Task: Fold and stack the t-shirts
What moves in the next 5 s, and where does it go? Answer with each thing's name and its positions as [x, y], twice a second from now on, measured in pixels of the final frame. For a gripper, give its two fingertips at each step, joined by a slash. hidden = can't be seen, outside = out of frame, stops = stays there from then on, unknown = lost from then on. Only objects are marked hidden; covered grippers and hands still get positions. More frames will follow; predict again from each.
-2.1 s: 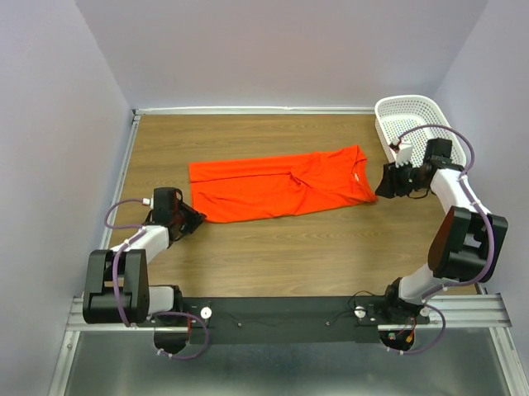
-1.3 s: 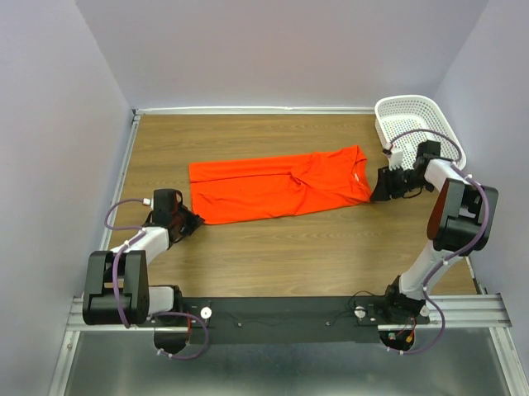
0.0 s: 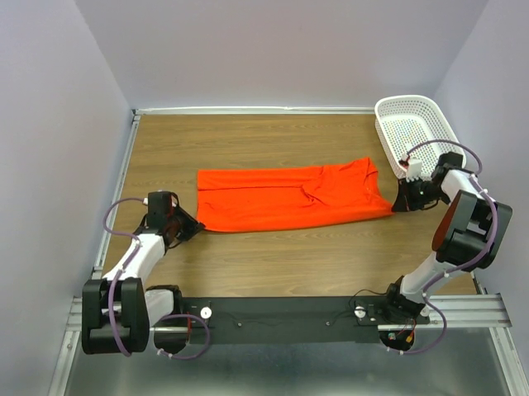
orange t-shirt: [291, 198] [292, 199] [292, 199] [292, 199] [292, 199] [292, 199] [285, 198] [281, 198] [279, 198] [276, 195] [275, 189]
robot's left gripper: [202, 225]/[203, 225] [193, 219]/[205, 208] [197, 180]/[211, 170] [198, 171]/[210, 164] [196, 176]/[206, 170] [201, 175]/[201, 175] [190, 177]/[190, 177] [187, 178]/[187, 178] [184, 178]/[184, 178] [177, 181]/[177, 181] [177, 179]/[177, 179]
robot's right gripper: [393, 209]/[394, 209] [392, 207]/[401, 204] [370, 172]/[378, 169] [358, 161]/[367, 160] [361, 156]/[370, 156] [362, 156]/[370, 156] [360, 153]/[368, 153] [350, 155]/[356, 156] [352, 156]/[352, 156] [356, 157]/[356, 157] [352, 141]/[352, 141]

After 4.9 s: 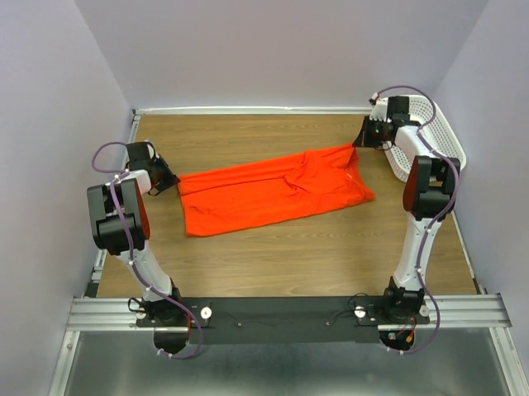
orange t-shirt: [275, 191] [272, 182] [272, 182] [272, 182] [272, 182] [271, 189] [266, 217] [265, 223] [265, 223] [260, 217] [248, 204]
robot's left gripper: [178, 180]/[178, 180] [173, 178]/[175, 176] [152, 155]/[165, 148] [136, 142]/[157, 135] [131, 156]/[154, 149] [132, 155]/[155, 149] [199, 152]/[217, 153] [265, 157]/[277, 160] [280, 164]/[287, 167] [287, 173]/[287, 173] [242, 154]/[242, 154]
robot's right gripper: [354, 145]/[354, 145] [349, 135]/[351, 135] [339, 139]/[348, 135] [260, 249]/[255, 235] [234, 226]/[232, 214] [235, 225]/[235, 225] [274, 280]/[260, 258] [333, 188]/[350, 167] [330, 188]/[347, 170] stops

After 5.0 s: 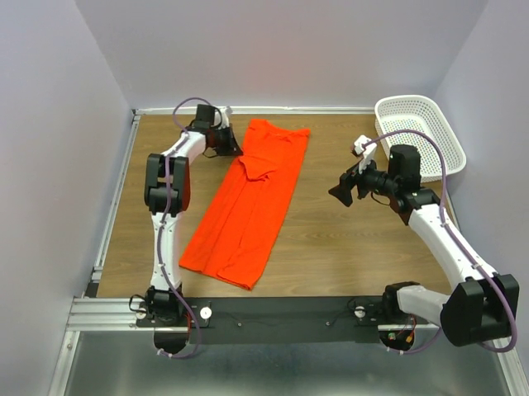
orange t-shirt: [248, 204] [240, 205] [240, 205] [240, 205] [240, 205] [268, 185] [274, 181] stops
robot's left gripper: [242, 154]/[242, 154] [210, 151]/[221, 145] [157, 132]/[183, 125] [161, 160]/[188, 158] [171, 165]/[197, 166] [194, 182]/[212, 181] [212, 209]/[227, 206] [201, 227]/[215, 221] [211, 234]/[217, 230] [215, 231]/[215, 231] [216, 231]/[216, 231]
robot's right gripper: [330, 190]/[346, 172] [321, 197]/[334, 182] [286, 164]/[302, 166] [279, 146]/[285, 150] [283, 148]/[283, 148] [321, 131]/[327, 135] [306, 189]/[315, 176] [288, 263]/[277, 238] [282, 258]/[273, 234] [284, 262]/[274, 241] [272, 255]/[272, 254]

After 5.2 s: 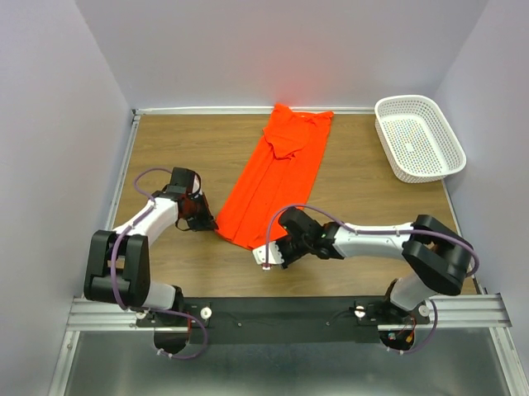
orange t-shirt: [275, 181] [282, 164] [286, 155] [286, 154] [286, 154] [286, 154] [286, 153] [286, 153] [286, 153] [283, 169] [280, 182]
robot's left gripper: [217, 227]/[217, 227] [238, 174]/[238, 174] [261, 135]/[261, 135] [261, 134]/[261, 134] [257, 129]/[260, 126] [218, 120]/[236, 111] [222, 184]/[234, 179] [231, 179]/[243, 173] [238, 177]/[240, 176] [240, 182]/[240, 182] [234, 227]/[234, 227]
robot's right gripper: [273, 253]/[273, 253] [295, 197]/[295, 197] [313, 162]/[313, 162] [310, 158]/[310, 158] [306, 163]/[318, 146] [308, 174]/[315, 153] [295, 212]/[296, 189] [295, 206]/[297, 188] [296, 202]/[298, 192] [297, 200]/[297, 200] [303, 239]/[303, 239]

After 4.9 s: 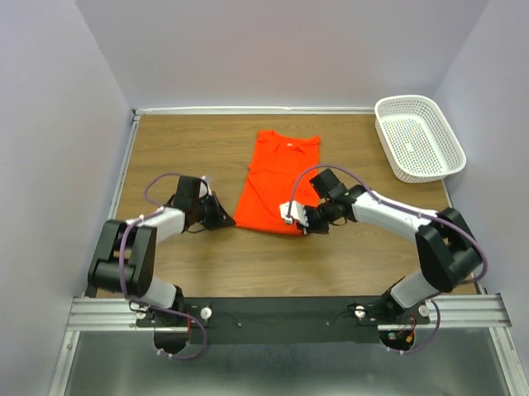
orange t-shirt: [279, 184] [282, 173] [286, 159] [294, 146] [297, 143] stops
robot's left gripper: [234, 222]/[234, 222] [238, 195]/[238, 195] [260, 132]/[260, 132] [283, 101]/[283, 101] [280, 108]/[280, 108] [277, 107]/[277, 107] [254, 112]/[259, 102] [273, 99]/[273, 99] [289, 135]/[289, 135] [277, 139]/[277, 139] [267, 112]/[269, 112]
robot's right gripper: [303, 233]/[303, 233] [303, 217]/[303, 217] [314, 159]/[314, 159] [330, 131]/[330, 131] [330, 134]/[330, 134] [327, 128]/[327, 128] [327, 117]/[343, 112] [317, 118]/[317, 118] [316, 133]/[316, 133] [322, 132]/[323, 132] [319, 121]/[323, 120]

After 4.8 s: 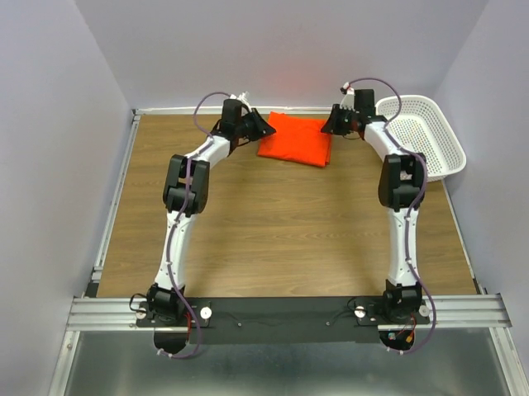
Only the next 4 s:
orange t-shirt: [296, 139] [296, 139] [296, 140] [298, 140] [299, 141] [286, 146] [205, 152] [188, 153] [188, 153]
robot's left gripper: [272, 131]/[273, 130] [265, 118]/[266, 118] [260, 138]/[263, 137] [257, 141]/[264, 139] [261, 148]/[271, 146] [252, 155]/[252, 155] [158, 167]/[158, 167] [130, 147]/[138, 142] [170, 143]/[200, 151]
robot's right gripper: [320, 131]/[323, 131] [309, 134]/[311, 134] [311, 155]/[313, 155] [318, 148]/[331, 140] [323, 180]/[335, 170] [323, 180]/[334, 170] [322, 182]/[333, 172] [324, 183]/[336, 172] [372, 160]/[403, 155]

